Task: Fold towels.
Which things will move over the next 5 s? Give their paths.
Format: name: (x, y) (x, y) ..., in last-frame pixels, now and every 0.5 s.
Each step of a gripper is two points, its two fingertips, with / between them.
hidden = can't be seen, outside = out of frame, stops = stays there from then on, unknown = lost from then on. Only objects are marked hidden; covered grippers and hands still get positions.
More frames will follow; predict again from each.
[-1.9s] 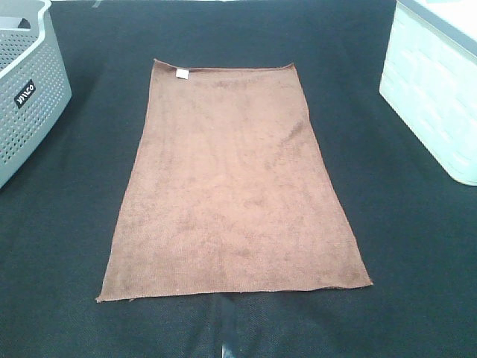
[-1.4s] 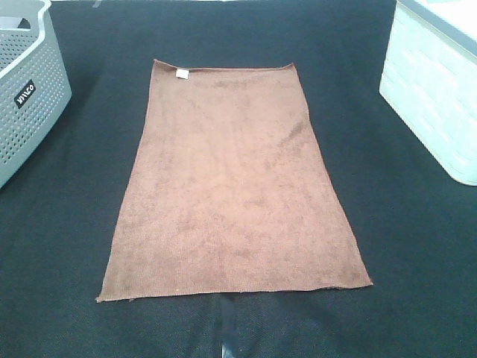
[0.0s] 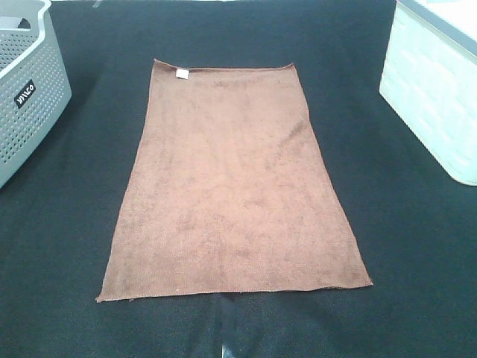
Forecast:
left gripper: outside outside outside outside outside outside (38, 208)/(0, 235) (96, 230)/(54, 259) (130, 249)/(93, 274) (158, 248)/(128, 265) (141, 259)/(136, 263)
right gripper: outside outside outside outside outside outside (413, 221)/(474, 240) (352, 221)/(400, 243) (324, 240)/(371, 257) (313, 237)/(347, 252) (324, 238)/(338, 245)

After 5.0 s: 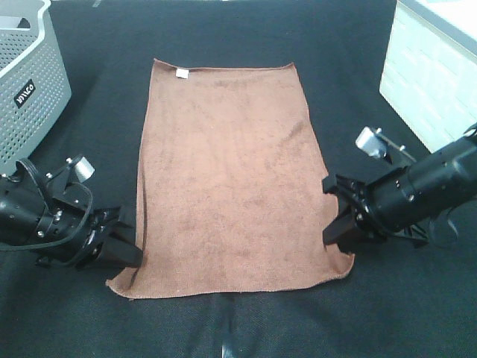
brown towel: (231, 191) (229, 198) (225, 231) (225, 210) (224, 182) (222, 154) (223, 133) (224, 126) (224, 129) stops
left gripper: (141, 259)/(136, 263) (117, 268)/(114, 273) (90, 307)/(86, 313) (99, 272)/(95, 277) (113, 214)/(110, 218) (133, 127)/(129, 130) (142, 81)/(139, 84) (144, 75)/(141, 78) (154, 64)/(135, 69) (162, 81)/(128, 87) (147, 120)/(104, 127)
right gripper: (324, 238)/(338, 245) (342, 245)/(345, 250) (356, 292)/(360, 298) (350, 246)/(354, 252) (334, 185)/(337, 189) (306, 114)/(309, 117) (301, 76)/(304, 78) (300, 82)/(303, 85) (294, 81)/(321, 84) (297, 86)/(336, 91) (304, 104)/(347, 113)

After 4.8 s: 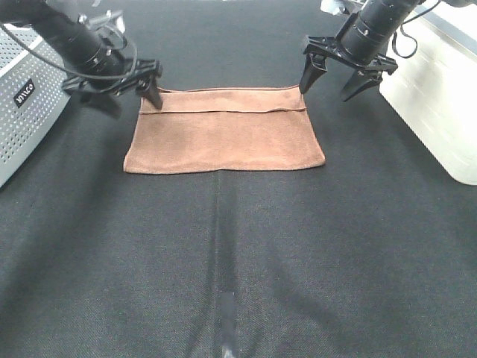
brown towel: (224, 131) (224, 131) (224, 131) (224, 131) (224, 131) (222, 136) (220, 144) (215, 167) (215, 146) (216, 138) (216, 139)
left gripper: (160, 107)/(118, 116) (128, 138)/(83, 144) (132, 143)/(92, 151) (142, 149)/(107, 159) (152, 153)/(121, 163) (142, 159)/(124, 165) (127, 168)/(124, 170) (107, 189)/(102, 191) (118, 141)/(114, 143) (130, 125)/(126, 127) (143, 123)/(119, 131)
right gripper: (302, 92)/(344, 100) (308, 122)/(351, 132) (301, 127)/(342, 137) (297, 137)/(336, 146) (297, 145)/(332, 153) (304, 152)/(322, 157) (311, 164)/(314, 166) (318, 196)/(322, 198) (309, 144)/(313, 146) (301, 127)/(305, 129) (288, 126)/(313, 134)

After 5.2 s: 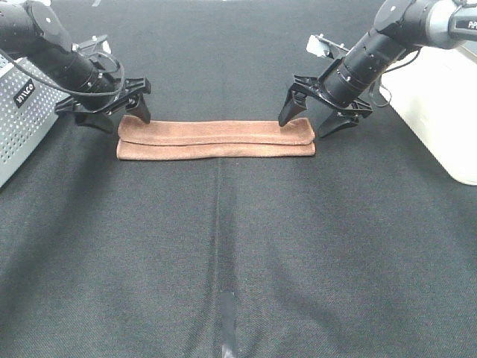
brown towel: (216, 139) (217, 139) (216, 138) (203, 131) (195, 124) (214, 128) (232, 132) (235, 133) stops
left gripper: (148, 122)/(112, 132) (146, 130)/(126, 137) (144, 133)/(139, 136) (152, 98)/(145, 101) (165, 67)/(156, 72) (215, 69)/(194, 84) (264, 71)/(231, 95) (199, 20)/(164, 46) (189, 26)/(154, 51) (174, 24)/(136, 44) (157, 21)/(116, 35)
right gripper: (281, 125)/(320, 136) (283, 126)/(323, 136) (285, 124)/(326, 134) (287, 101)/(330, 111) (289, 81)/(332, 92) (288, 80)/(331, 92) (286, 80)/(330, 93) (230, 51)/(267, 81) (214, 88)/(248, 116) (241, 88)/(278, 109) (274, 81)/(316, 95)

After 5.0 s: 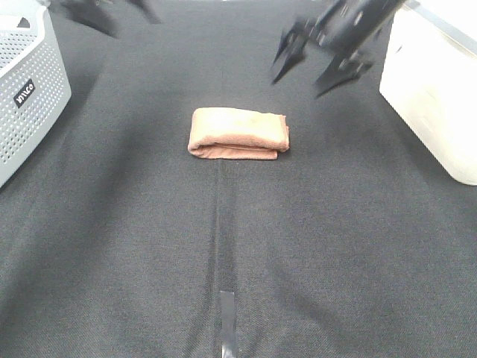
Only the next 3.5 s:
right gripper: (274, 81)/(316, 95) (337, 59)/(392, 64) (411, 103)/(461, 106) outside outside outside outside outside

